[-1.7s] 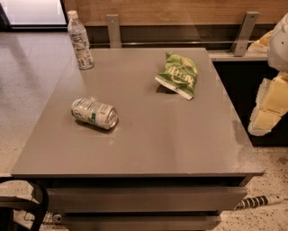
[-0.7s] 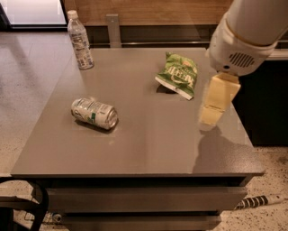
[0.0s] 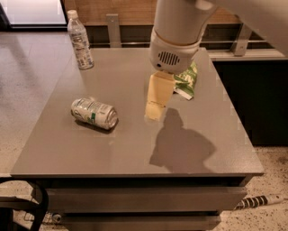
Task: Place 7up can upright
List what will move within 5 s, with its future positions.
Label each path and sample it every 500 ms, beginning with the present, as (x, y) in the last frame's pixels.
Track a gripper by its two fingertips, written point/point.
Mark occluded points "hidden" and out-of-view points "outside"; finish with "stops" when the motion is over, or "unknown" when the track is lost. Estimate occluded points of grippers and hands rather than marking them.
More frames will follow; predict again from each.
robot gripper with yellow fingers: (151, 121)/(161, 52) (126, 116)/(144, 52) (107, 111)/(131, 53) (93, 107)/(121, 57) (87, 111)/(117, 64) (83, 120)/(115, 74) (77, 127)/(111, 82) (73, 131)/(108, 88) (78, 133)/(108, 92) (87, 132)/(108, 98) (92, 127)/(106, 101)

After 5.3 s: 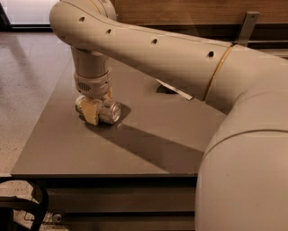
silver and green 7up can: (98, 109) (97, 110) (104, 106) (115, 100) (122, 92) (111, 85) (94, 75) (84, 68) (83, 70) (83, 75) (82, 82)
robot gripper with yellow fingers: (93, 124)/(105, 101) (92, 124)/(104, 101) (99, 122)/(111, 98) (107, 116)/(119, 92) (113, 108)/(125, 84) (101, 100)/(114, 76) (86, 90)/(98, 63) (75, 83)/(88, 55) (75, 84)/(88, 58) (73, 89)/(88, 64) (71, 95)/(87, 71)

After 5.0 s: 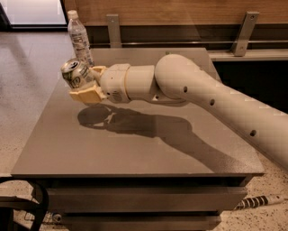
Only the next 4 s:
silver and green 7up can: (82, 82) (84, 88) (86, 94) (84, 94) (86, 97) (89, 101) stops
robot gripper with yellow fingers: (71, 95)/(87, 71) (72, 99)/(88, 78) (72, 103)/(90, 84) (71, 103)/(89, 85) (72, 105)/(90, 87) (75, 109)/(93, 91) (76, 110)/(94, 92) (73, 120)/(99, 89) (69, 129)/(105, 86)

